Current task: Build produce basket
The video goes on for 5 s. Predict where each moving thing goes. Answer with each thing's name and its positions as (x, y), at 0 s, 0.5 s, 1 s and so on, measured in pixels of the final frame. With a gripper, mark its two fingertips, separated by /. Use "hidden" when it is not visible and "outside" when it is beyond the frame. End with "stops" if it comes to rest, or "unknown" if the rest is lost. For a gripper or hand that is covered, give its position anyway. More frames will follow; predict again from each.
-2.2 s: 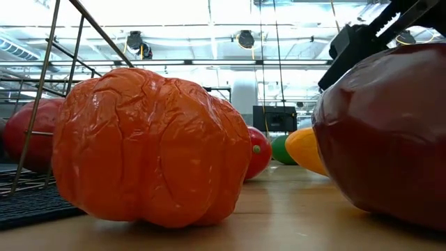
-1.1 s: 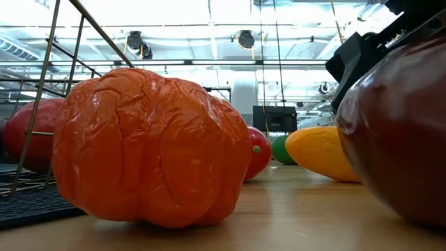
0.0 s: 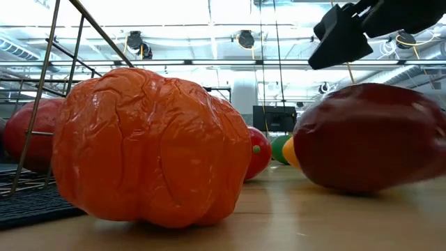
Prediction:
dark red mango: (373, 138) (394, 140) (399, 140) (399, 140) (395, 141) (379, 105) (366, 68) hidden hidden hidden hidden
robot's right gripper: (359, 31)/(314, 65) outside/(386, 39) outside/(417, 34) outside/(395, 100) (403, 100)/(363, 127) (398, 104)/(369, 124) outside/(313, 4) outside outside outside outside

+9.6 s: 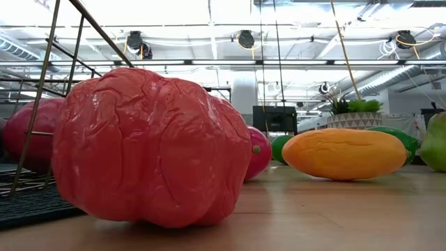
dark red mango: hidden hidden hidden hidden hidden hidden (63, 1) (28, 16) (25, 47) (24, 82) (10, 115)
robot's left gripper: outside outside outside outside outside outside outside (65, 4)/outside (63, 44)/outside (63, 68)/outside (70, 70)/outside

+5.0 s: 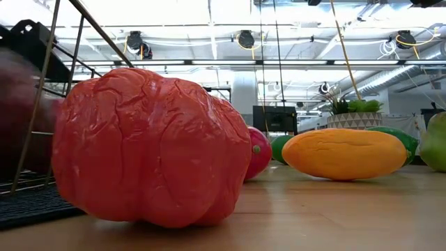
dark red mango: (10, 115) (3, 135) stops
robot's left gripper: (70, 70)/outside outside outside outside outside outside outside outside outside outside outside
robot's right gripper: outside outside outside outside outside/(261, 10) outside/(239, 8) (226, 22)/(244, 54) (284, 67)/(290, 84) (275, 72)/(278, 91) (250, 86)/(260, 108) (234, 115)/(257, 138)

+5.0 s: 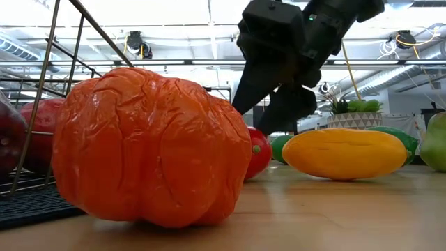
red and yellow mango: (238, 153) (235, 152) (231, 148) (231, 115) (243, 28) (266, 0) hidden hidden hidden hidden hidden
robot's right gripper: (234, 115)/(257, 138) (222, 140)/(247, 159) (224, 145)/(240, 158) (228, 106)/(240, 125) outside/(247, 33) outside outside outside outside outside outside

